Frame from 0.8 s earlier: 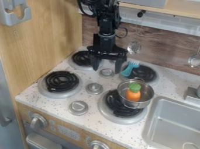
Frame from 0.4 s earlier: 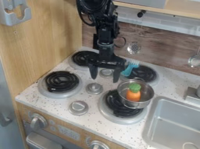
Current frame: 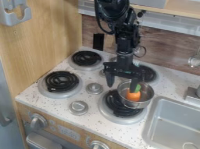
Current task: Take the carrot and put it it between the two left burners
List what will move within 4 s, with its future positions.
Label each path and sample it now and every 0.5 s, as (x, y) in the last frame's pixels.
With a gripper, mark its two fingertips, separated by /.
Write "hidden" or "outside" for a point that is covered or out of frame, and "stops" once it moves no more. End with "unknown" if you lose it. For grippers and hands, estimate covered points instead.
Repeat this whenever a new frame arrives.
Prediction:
orange toy carrot with green top: (134, 93) (133, 93) (132, 93) (131, 93) (114, 74) (94, 58) (84, 70) (85, 73) (85, 73)
black robot gripper: (110, 87)/(132, 92) (114, 90)/(134, 95) (117, 93)/(135, 97) (121, 95)/(137, 99) (105, 77)/(120, 79) (86, 61)/(100, 61) (77, 73)/(90, 74) (78, 77)/(91, 77) (74, 73)/(92, 74)

